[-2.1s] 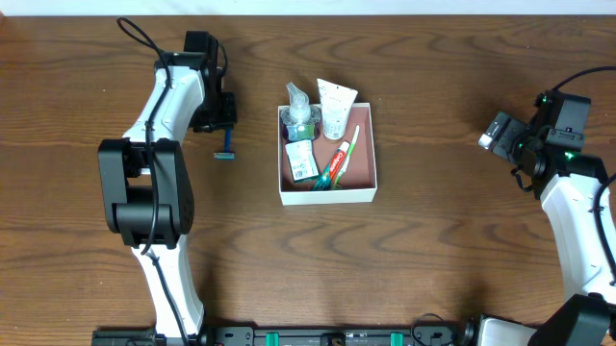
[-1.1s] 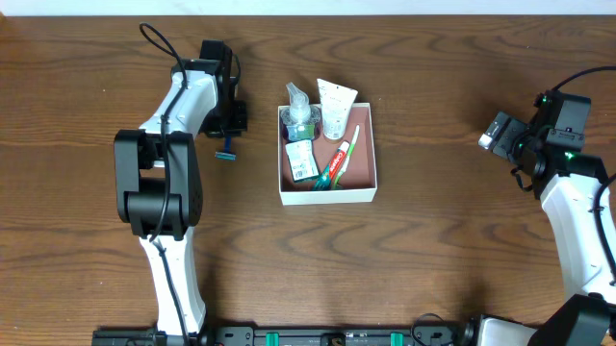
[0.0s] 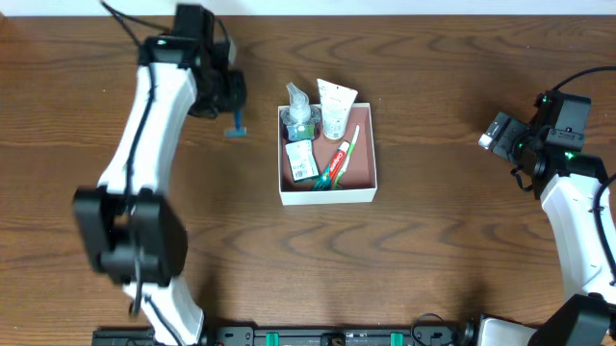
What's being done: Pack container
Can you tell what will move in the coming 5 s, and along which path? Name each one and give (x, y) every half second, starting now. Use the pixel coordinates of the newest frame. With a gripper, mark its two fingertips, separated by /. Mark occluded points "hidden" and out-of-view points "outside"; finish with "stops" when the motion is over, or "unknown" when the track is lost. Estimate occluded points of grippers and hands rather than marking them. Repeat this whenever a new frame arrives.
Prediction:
blue disposable razor: (237, 112) hidden hidden hidden (358, 167) stops
robot's left gripper: (235, 101)/(236, 101) (314, 87)/(315, 87) (361, 123)/(363, 123) (354, 129)/(358, 130) (341, 130)/(365, 135) (277, 135)/(336, 146) (200, 185)/(267, 198) (104, 213)/(178, 202) (115, 174)/(172, 155) (140, 185)/(190, 175) (155, 190)/(202, 182)

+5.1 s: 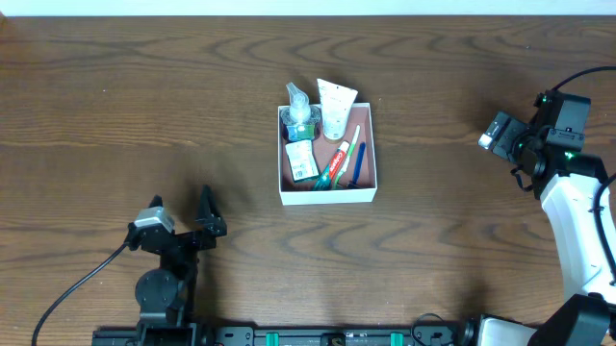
robot's right gripper: (493, 127)/(536, 149) (493, 127)/(536, 149) (493, 127)/(536, 149) (493, 126)/(537, 148) (496, 105)/(554, 121) (502, 115)/(565, 125) (472, 171)/(528, 172) (469, 179)/(525, 178) (466, 180)/(521, 180) (461, 187)/(513, 190) (458, 191)/(510, 193)

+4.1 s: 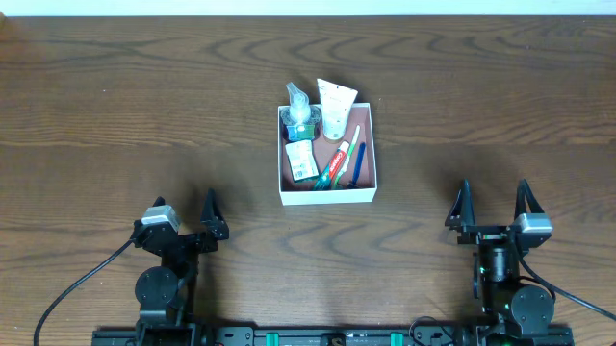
robot's right gripper: (465, 181)/(520, 181) (459, 190)/(511, 193) stops

